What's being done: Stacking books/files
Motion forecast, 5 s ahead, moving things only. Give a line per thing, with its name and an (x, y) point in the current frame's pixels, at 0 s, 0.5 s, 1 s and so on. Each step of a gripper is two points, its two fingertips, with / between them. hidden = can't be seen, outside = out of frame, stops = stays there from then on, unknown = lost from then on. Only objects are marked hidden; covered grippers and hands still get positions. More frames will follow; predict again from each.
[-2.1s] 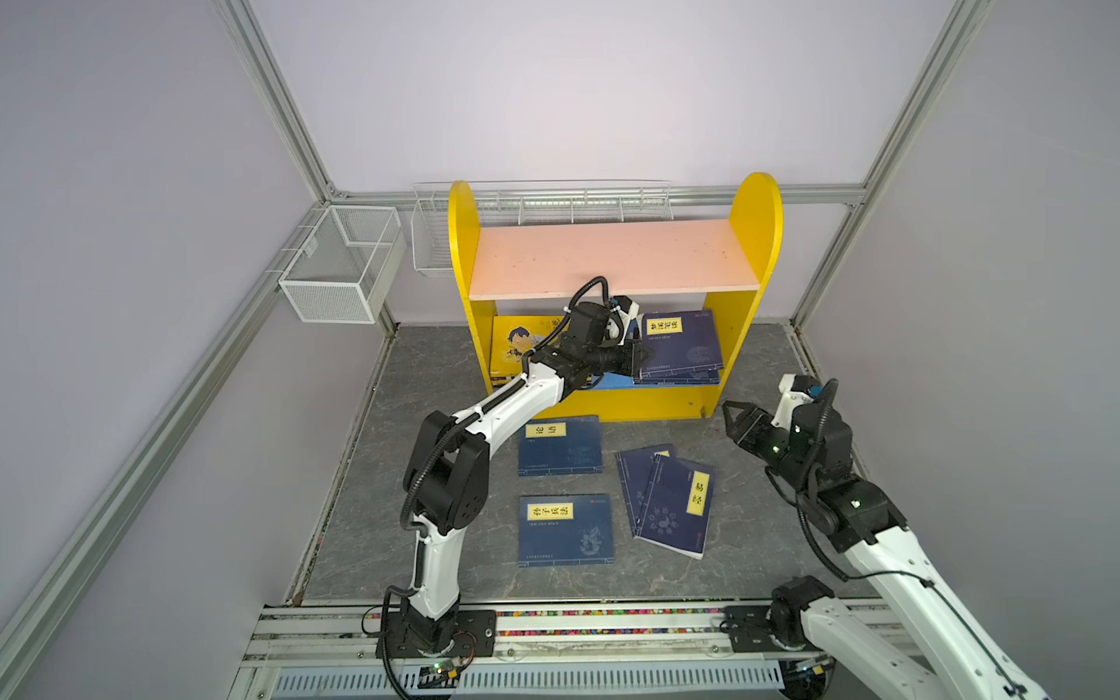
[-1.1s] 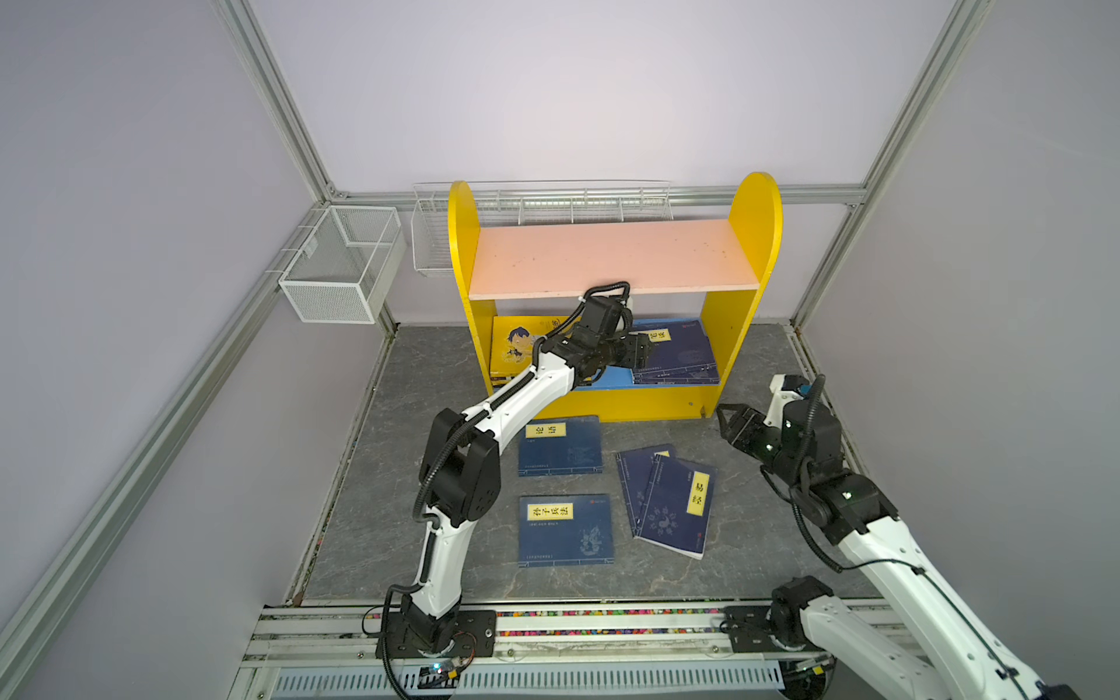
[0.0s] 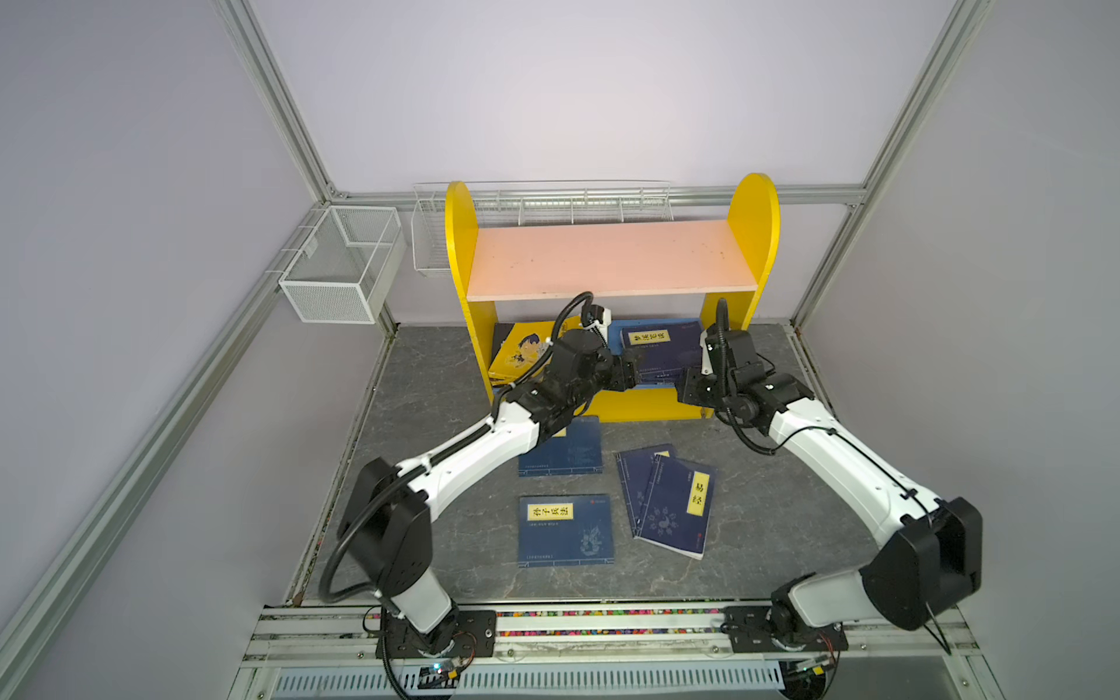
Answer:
robot's left gripper: (609, 351)/(641, 353) (574, 341)/(606, 339) (578, 332)/(610, 331) (577, 333)/(610, 333) (580, 333)/(620, 337) (534, 352)/(576, 350) (504, 369)/(546, 358) (494, 371)/(535, 358) (488, 374)/(529, 360) stops
robot's right gripper: (677, 382)/(699, 385) (665, 393)/(687, 394) (622, 415)/(645, 411) (575, 424)/(596, 420) (578, 405)/(598, 402) (578, 380)/(599, 377) (593, 384)/(614, 384) (600, 369)/(617, 371) (597, 344)/(612, 348) (594, 338)/(608, 343) (583, 333)/(597, 336)

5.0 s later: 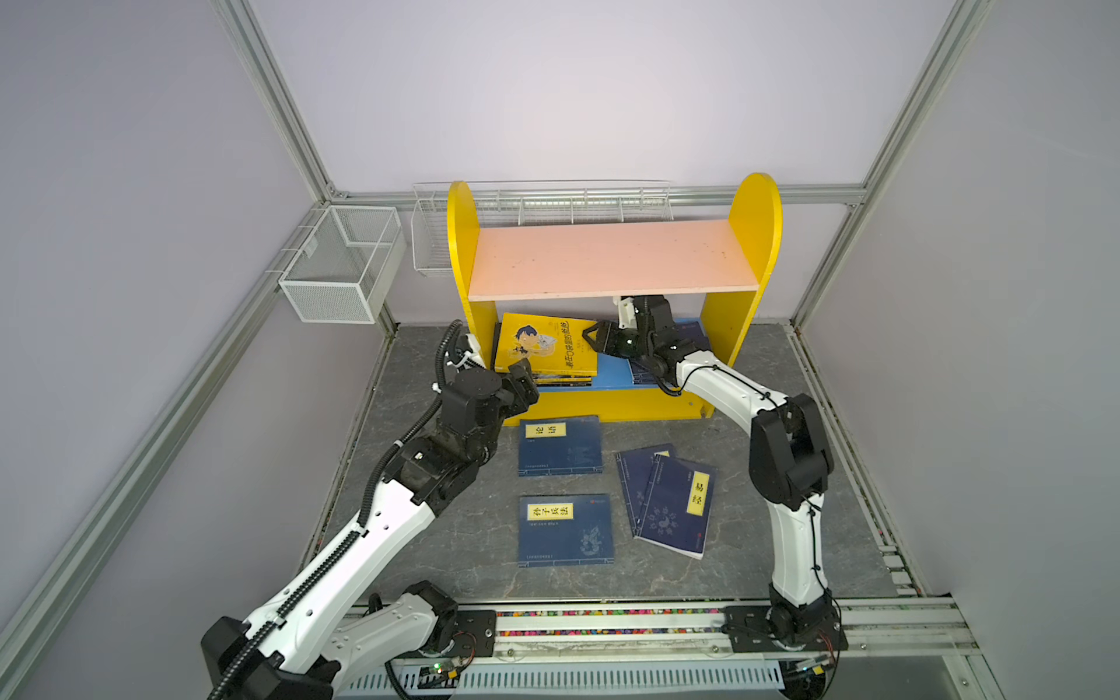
robot's left gripper: (485, 377)/(526, 362) (491, 379)/(531, 365) (498, 381)/(538, 370) (543, 399)/(580, 400) (609, 442)/(639, 462) (601, 417)/(636, 433) (544, 406)/(583, 405) (533, 409)/(572, 405) (568, 391)/(606, 393) (634, 366)/(667, 368) (627, 361)/(661, 356)
robot's right gripper: (583, 333)/(596, 336) (573, 334)/(588, 338) (601, 343)/(625, 346) (636, 396)/(662, 396) (698, 481)/(728, 488) (676, 411)/(705, 410) (662, 396)/(690, 388) (652, 377)/(680, 368) (666, 380)/(696, 373) (695, 395)/(727, 391) (708, 399)/(741, 396)

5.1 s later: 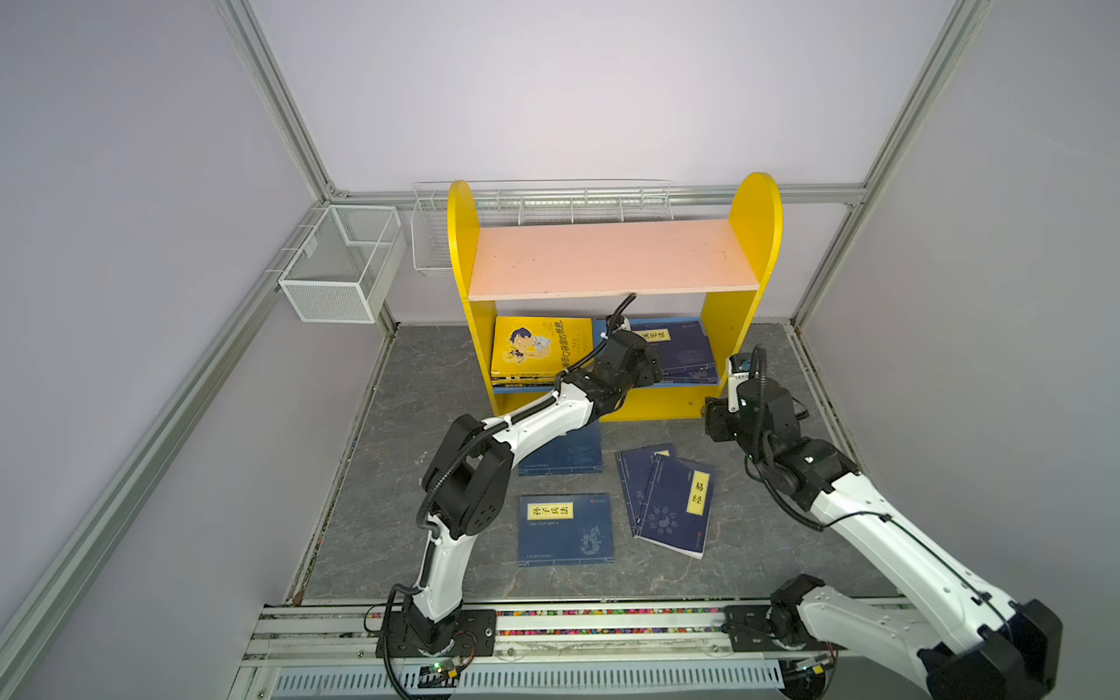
robot's left gripper: (627, 363)/(659, 358) (626, 360)/(652, 355) (633, 356)/(636, 355) (634, 355)/(636, 355) (633, 355)/(635, 355) (629, 359)/(639, 358) (619, 346)/(641, 341) stops

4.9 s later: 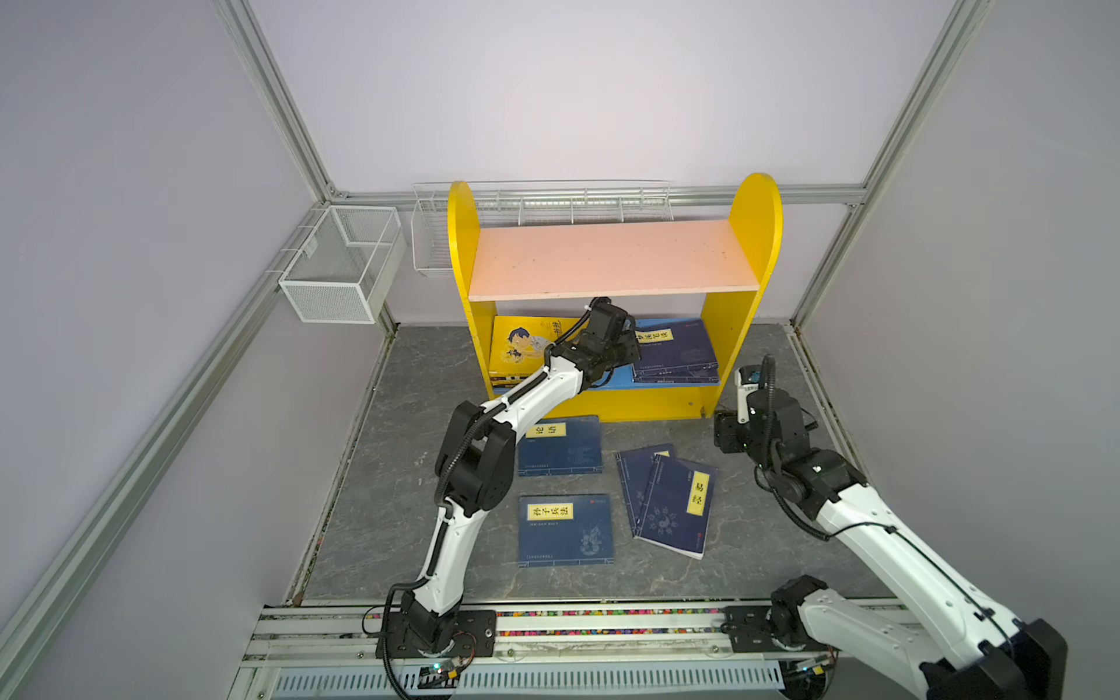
robot's left gripper: (634, 346)/(638, 345) (636, 342)/(642, 341) (639, 342)/(641, 341) (640, 350)/(642, 349) (640, 357)/(652, 357) (635, 354)/(664, 354) (597, 351)/(635, 351) (562, 376)/(600, 372) (561, 377)/(599, 372) (564, 379)/(602, 375) (591, 395)/(627, 405)
robot's right gripper: (716, 413)/(750, 410) (716, 415)/(750, 412) (716, 415)/(750, 412) (717, 414)/(751, 412) (706, 413)/(739, 412) (693, 407)/(711, 405) (671, 412)/(682, 410) (660, 404)/(672, 403) (667, 393)/(678, 393) (666, 385)/(677, 385) (677, 400)/(696, 400)

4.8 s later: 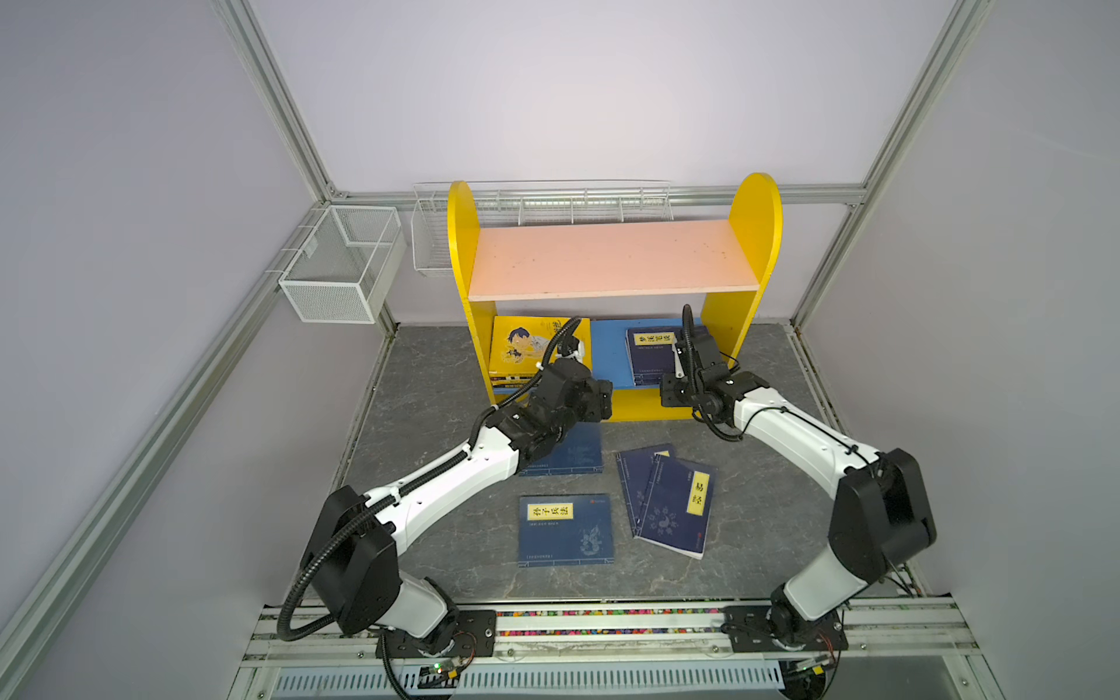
dark blue book with short yellow label: (675, 506) (675, 506) (675, 506) (670, 499) (667, 493) (661, 476) (651, 494) (638, 501) (633, 475) (637, 414) (640, 397)
robot's left gripper: (574, 385)/(611, 387) (638, 449)/(664, 473) (647, 468)/(664, 488) (649, 470)/(663, 486) (648, 467)/(662, 482) (602, 414)/(631, 433) (589, 432)/(618, 460) (625, 460)/(632, 471) (626, 455)/(628, 458) (615, 389)/(618, 390) (615, 374)/(617, 375)
robot's right gripper: (665, 386)/(677, 386) (686, 467)/(716, 469) (690, 506)/(715, 516) (685, 482)/(700, 490) (686, 476)/(691, 478) (677, 447)/(679, 447) (658, 466)/(659, 465) (640, 474)/(641, 473) (636, 466)/(638, 462) (662, 442)/(678, 438) (665, 405)/(669, 404)

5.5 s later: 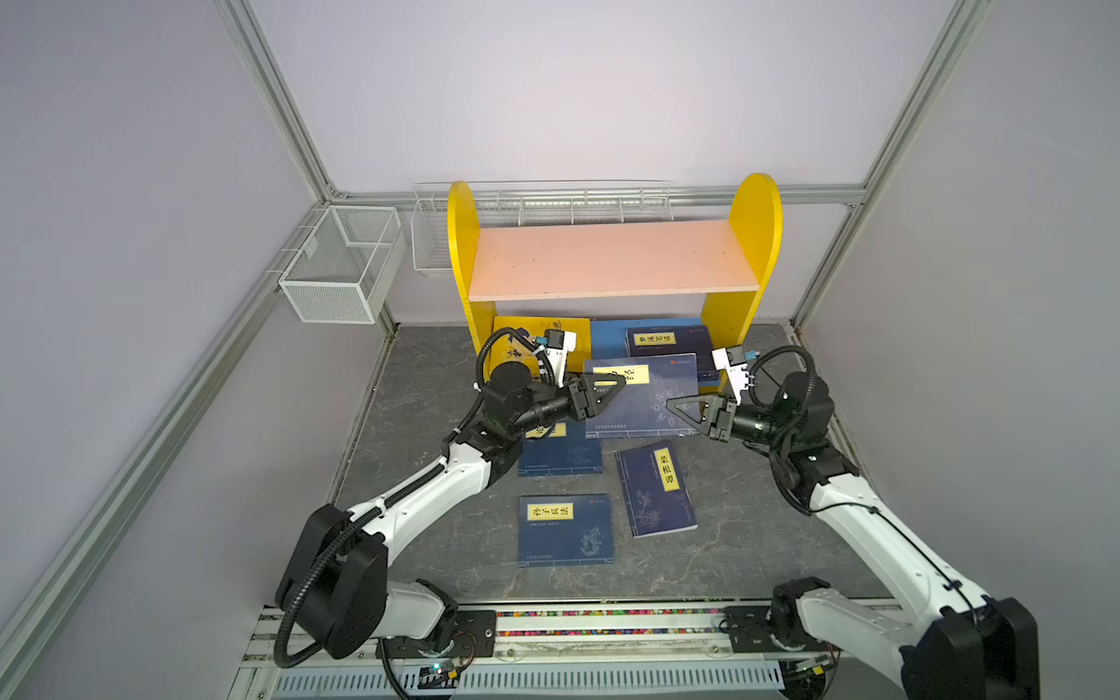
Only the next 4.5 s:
dark blue book with short yellow label: (641, 395) (641, 407) (645, 420) (655, 400) (658, 380) (666, 369) (675, 343) (684, 338) (681, 340) (676, 343)
robot's left gripper: (609, 378)/(623, 381) (619, 393)/(623, 395) (603, 376)/(605, 377) (592, 384)/(606, 388) (607, 399)/(615, 401) (621, 388)/(623, 388) (638, 359)/(640, 359) (652, 350)/(655, 351) stops
robot's right gripper: (666, 403)/(667, 403) (666, 410)/(667, 410) (668, 429)/(669, 429) (685, 402)/(686, 401) (682, 387)/(683, 387) (683, 376)/(687, 376) (719, 376)/(743, 384) (750, 396)/(780, 406) stops

